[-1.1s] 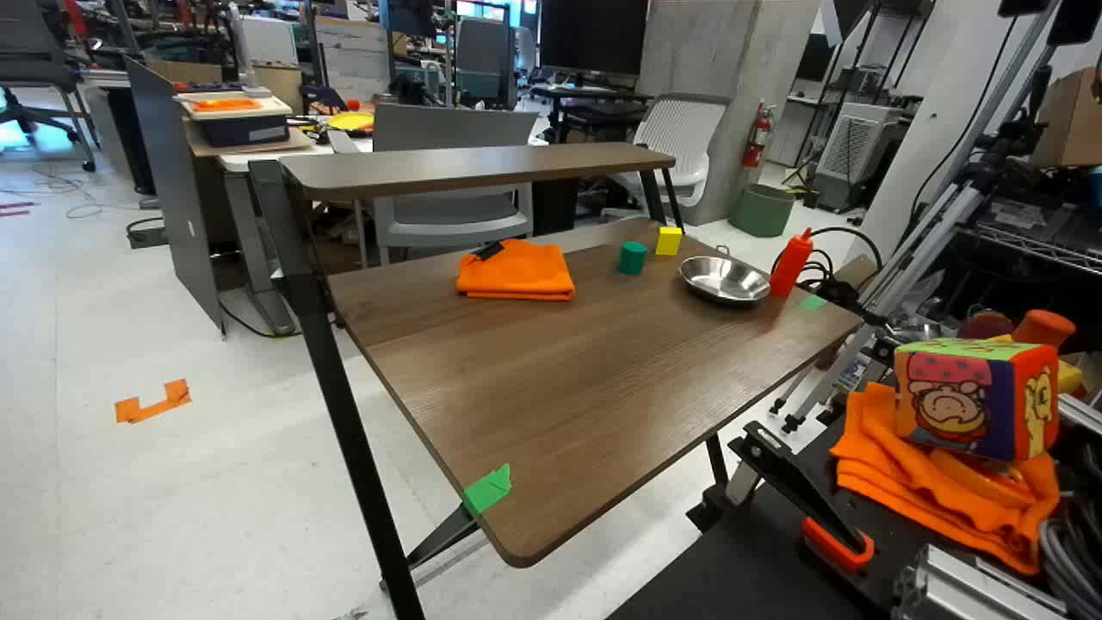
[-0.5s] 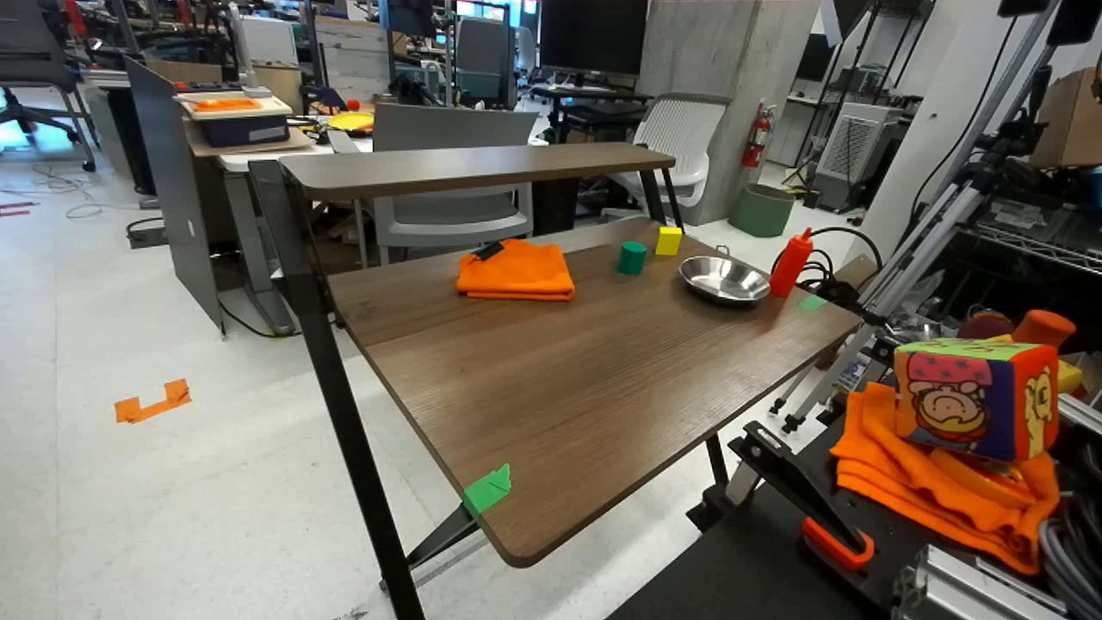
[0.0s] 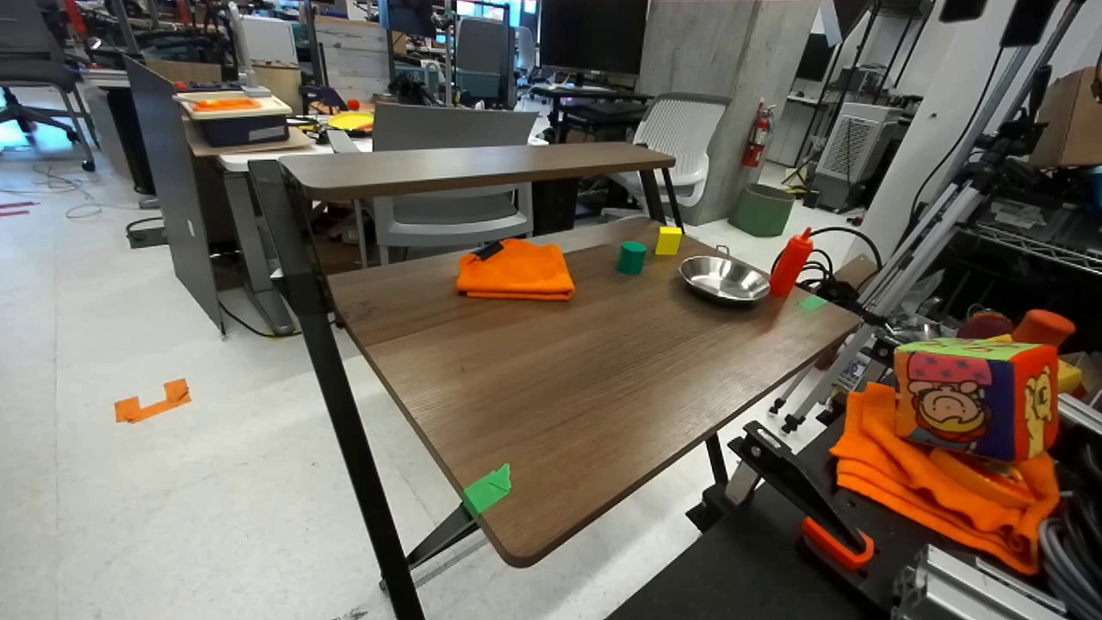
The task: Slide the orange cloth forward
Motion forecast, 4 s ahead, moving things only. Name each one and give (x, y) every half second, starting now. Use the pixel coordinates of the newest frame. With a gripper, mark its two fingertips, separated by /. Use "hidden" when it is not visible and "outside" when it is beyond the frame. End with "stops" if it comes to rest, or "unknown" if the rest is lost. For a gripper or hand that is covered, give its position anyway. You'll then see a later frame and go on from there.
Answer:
folded orange cloth: (517, 270) (517, 270) (517, 270) (517, 271) (520, 274) (523, 277) (533, 286) (566, 313) (613, 341)
gripper: (1018, 44)/(964, 22) (792, 81)/(725, 69) (654, 136)/(589, 132) (588, 189)/(526, 189) (573, 237)/(514, 243) (560, 273)/(503, 283) (569, 297)/(516, 314) (602, 317)/(552, 340) (657, 341)/(612, 372)

